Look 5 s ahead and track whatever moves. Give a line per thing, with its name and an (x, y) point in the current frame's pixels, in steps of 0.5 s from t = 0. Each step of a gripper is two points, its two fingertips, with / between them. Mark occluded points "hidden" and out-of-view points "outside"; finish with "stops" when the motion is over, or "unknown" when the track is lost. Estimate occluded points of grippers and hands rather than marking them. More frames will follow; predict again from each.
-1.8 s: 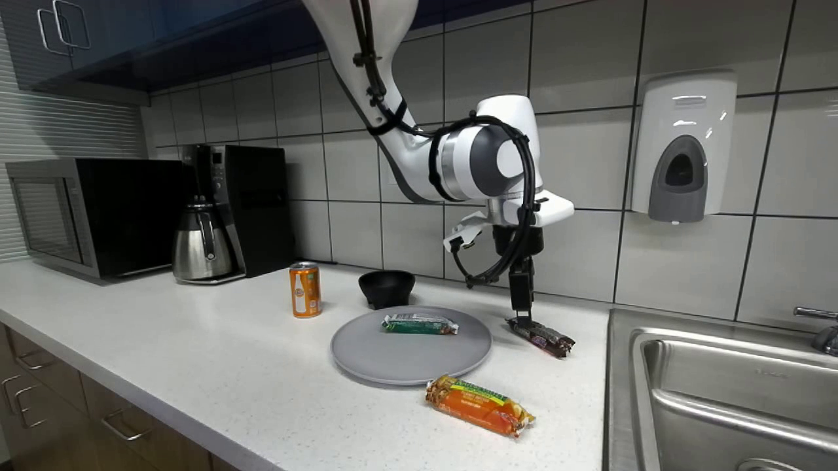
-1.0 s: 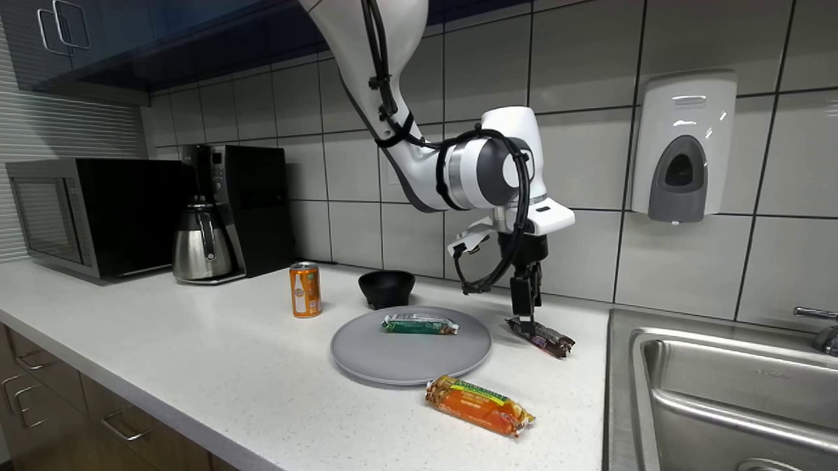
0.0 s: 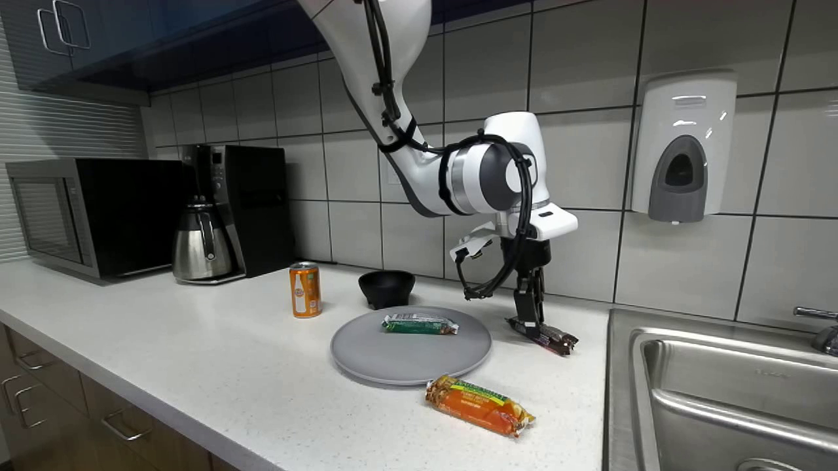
dark brown snack bar: (543, 336) (538, 330) (530, 322) (515, 317) (496, 316) (476, 316) (455, 321) (433, 329) (427, 338) stops
gripper: (535, 340)/(538, 324) (535, 335)/(536, 329) (528, 328)/(528, 323) (514, 314)/(514, 310) (494, 307)/(495, 303) (473, 315)/(474, 311) (452, 324)/(452, 321) (430, 332)/(431, 329) (421, 336)/(424, 328) (419, 324)/(427, 309) (419, 321)/(433, 304)

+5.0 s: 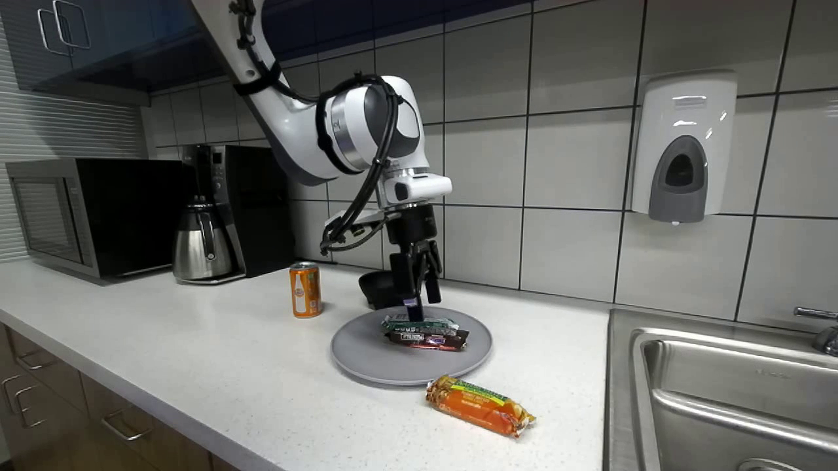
gripper: (419, 321)/(433, 304) (423, 330)/(444, 310) (432, 346)/(459, 321) (441, 376)/(477, 344) (439, 405)/(479, 368) (442, 412)/(482, 374) (441, 418)/(479, 378) (448, 419)/(483, 379) (459, 419)/(490, 380) (474, 419)/(491, 395) (481, 416)/(494, 397)

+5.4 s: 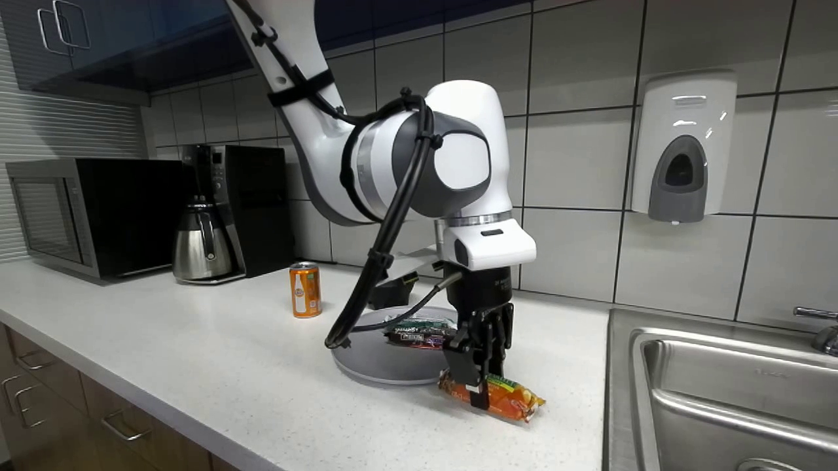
orange granola bar: (491, 394) (485, 367) (468, 344) (437, 338) (413, 338) (404, 347) (400, 358) stops
gripper: (481, 408)/(493, 390) (477, 383)/(488, 366) (463, 357)/(472, 342) (432, 349)/(440, 335) (406, 347)/(414, 334) (398, 355)/(407, 342) (394, 351)/(411, 326) (394, 339)/(409, 315) (382, 326)/(391, 304) (371, 314)/(374, 296) (368, 298)/(364, 283)

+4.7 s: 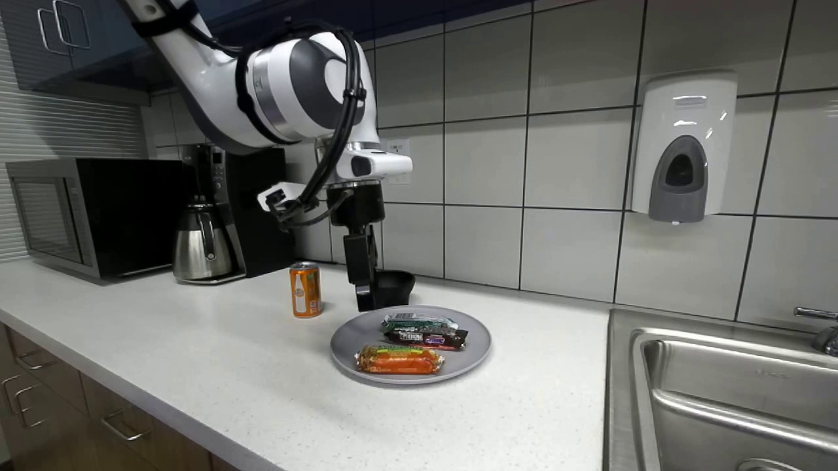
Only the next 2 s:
gripper: (369, 309)/(370, 292) (366, 294)/(359, 280) (362, 286)/(344, 271) (357, 277)/(328, 261) (348, 277)/(311, 262)

